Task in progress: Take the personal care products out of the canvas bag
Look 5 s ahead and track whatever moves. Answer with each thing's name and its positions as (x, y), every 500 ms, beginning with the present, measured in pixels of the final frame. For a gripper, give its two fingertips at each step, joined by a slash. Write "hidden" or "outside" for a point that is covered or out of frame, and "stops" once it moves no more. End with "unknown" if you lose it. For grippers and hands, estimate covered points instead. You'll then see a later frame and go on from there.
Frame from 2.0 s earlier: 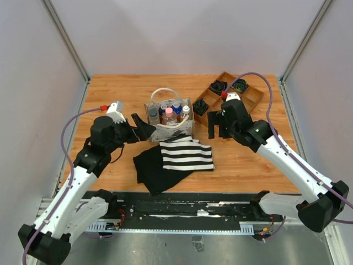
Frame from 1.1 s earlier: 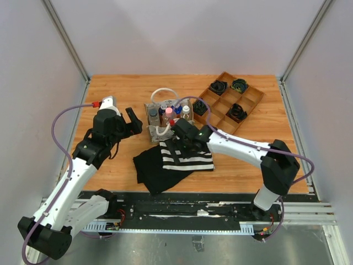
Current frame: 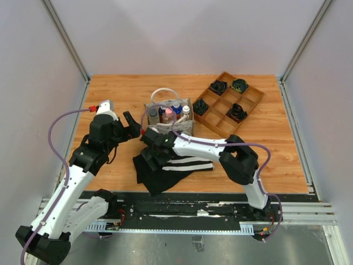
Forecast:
black cloth: (162, 168) (154, 168) (154, 168) (154, 168) (150, 167) (125, 165) (119, 163) (119, 163) (119, 163) (104, 157) (92, 141)
black-and-white striped cloth: (186, 155) (178, 158) (178, 158) (178, 158) (175, 159) (148, 162) (140, 163) (140, 163) (140, 166) (124, 150) (109, 128)
robot's left gripper: (121, 130)/(139, 125) (117, 129)/(135, 123) (138, 149)/(156, 146) (148, 163)/(167, 163) (143, 167)/(159, 160) (113, 163)/(124, 147) (101, 142)/(113, 126) (127, 158)/(144, 151) (128, 170)/(145, 162) (114, 159)/(127, 146) (99, 137)/(107, 124)
robot's right gripper: (155, 168)/(170, 157) (158, 167)/(173, 153) (212, 143)/(234, 136) (223, 143)/(246, 138) (232, 142)/(255, 138) (230, 142)/(253, 137) (228, 143)/(250, 137) (216, 144)/(237, 137) (225, 143)/(247, 137) (232, 145)/(254, 139) (240, 143)/(264, 137)

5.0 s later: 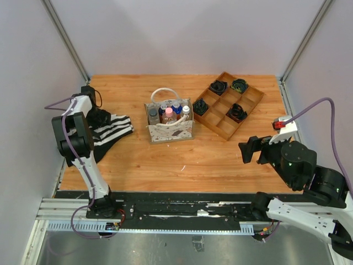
black cloth: (92, 141) (90, 141) (86, 141) (81, 138) (78, 139) stops
black-and-white striped cloth: (109, 129) (106, 127) (101, 126) (93, 121) (86, 121) stops
wooden compartment tray with dark rolls: (228, 105) (228, 105) (228, 105) (228, 105) (228, 105) (228, 105) (229, 106) (242, 109) (263, 115) (255, 107) (252, 101)
robot's left gripper: (99, 138)/(108, 125) (110, 125)/(122, 113) (116, 141)/(128, 130) (101, 127)/(110, 113) (129, 112)/(143, 101) (127, 120)/(142, 109) (129, 128)/(144, 118) (130, 127)/(145, 117) (131, 128)/(146, 118) (132, 128)/(146, 117) (129, 127)/(144, 116)
robot's right gripper: (240, 142)/(263, 137) (240, 143)/(264, 138) (239, 143)/(262, 138) (234, 145)/(258, 140) (226, 126)/(247, 125) (205, 107)/(223, 104) (204, 114)/(220, 111) (224, 116)/(240, 116) (240, 120)/(258, 122) (227, 106)/(243, 109) (228, 82)/(243, 86)

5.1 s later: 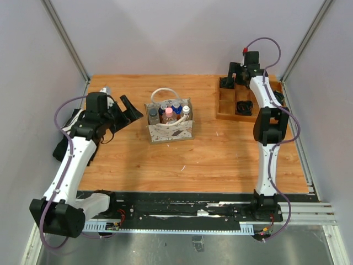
clear bottle with white cap: (185, 117) (185, 117) (185, 117) (185, 117) (186, 116) (187, 114) (188, 107) (185, 115) stops
robot's left gripper: (127, 124)/(142, 115) (128, 119)/(144, 112) (129, 121)/(145, 114) (130, 121)/(146, 113) (130, 120)/(146, 113) (137, 114)/(155, 110) stops
robot's right gripper: (227, 81)/(244, 83) (190, 82)/(202, 77) (181, 116)/(189, 111) (181, 114)/(190, 109) (181, 111)/(186, 108) (184, 108)/(189, 105) (185, 95)/(190, 92) (180, 110)/(184, 107) (179, 112)/(188, 106) stops

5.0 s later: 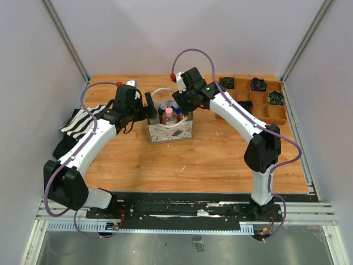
clear bottle with white cap: (185, 116) (185, 116) (192, 114) (200, 111) (207, 115) (219, 127) (223, 139) (223, 142) stops
clear bottle with dark grey cap: (154, 119) (154, 119) (154, 119) (154, 119) (154, 119) (153, 117) (148, 110) (138, 110) (135, 126) (139, 139) (141, 138)
robot's left gripper: (138, 116)/(156, 112) (141, 114)/(159, 110) (148, 109)/(156, 109) (147, 113)/(158, 113) (148, 112)/(156, 112) (149, 111)/(157, 111) (144, 100)/(152, 100) (122, 88)/(131, 86) (126, 113)/(135, 112) (132, 128)/(140, 126) (129, 126)/(144, 123)
robot's right gripper: (182, 112)/(190, 106) (184, 111)/(188, 109) (194, 103)/(198, 101) (207, 109)/(211, 106) (212, 111)/(217, 109) (224, 113)/(229, 111) (222, 131)/(227, 129) (219, 128)/(224, 125) (219, 128)/(232, 123) (201, 114)/(211, 109) (172, 109)/(184, 101)

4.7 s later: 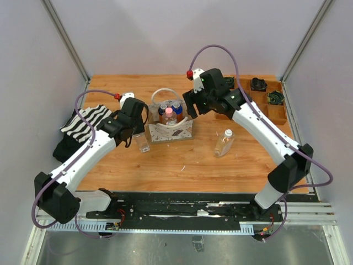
clear bottle with pink cap: (169, 119) (169, 119) (169, 119) (177, 117) (192, 109) (211, 114) (216, 125) (215, 131) stops
orange bottle with blue top: (163, 113) (163, 113) (163, 113) (164, 114) (165, 115) (165, 115) (166, 115) (166, 115) (165, 114) (161, 103) (146, 88)
robot's left gripper: (133, 127)/(140, 126) (129, 122)/(145, 118) (128, 109)/(146, 105) (135, 105)/(152, 101) (147, 102)/(160, 100) (159, 108)/(172, 108) (155, 109)/(169, 110) (159, 108)/(170, 108) (158, 109)/(169, 109) (154, 93)/(166, 93) (133, 68)/(147, 66)
robot's right gripper: (189, 112)/(201, 105) (165, 110)/(176, 101) (164, 113)/(170, 108) (168, 113)/(172, 110) (185, 96)/(190, 92) (207, 94)/(213, 91) (212, 110)/(217, 107) (212, 118)/(218, 116) (207, 117)/(223, 111) (199, 106)/(217, 97) (175, 104)/(187, 96)

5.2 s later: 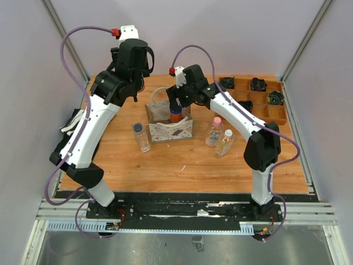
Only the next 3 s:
orange bottle with blue top: (139, 84) (128, 110) hidden (132, 129) stops
orange bottle with blue top: (176, 113) (175, 113) (177, 113) (180, 107) (192, 93) (207, 102) (205, 114)
robot's left gripper: (125, 66)/(140, 64) (117, 95)/(131, 92) (119, 112)/(131, 108) (122, 119)/(134, 115) (123, 121)/(138, 116) (119, 109)/(138, 101) (118, 100)/(138, 92)
robot's right gripper: (171, 107)/(182, 100) (170, 114)/(180, 108) (171, 115)/(179, 110) (176, 105)/(184, 99) (191, 89)/(202, 83) (203, 99)/(213, 95) (197, 112)/(212, 106)

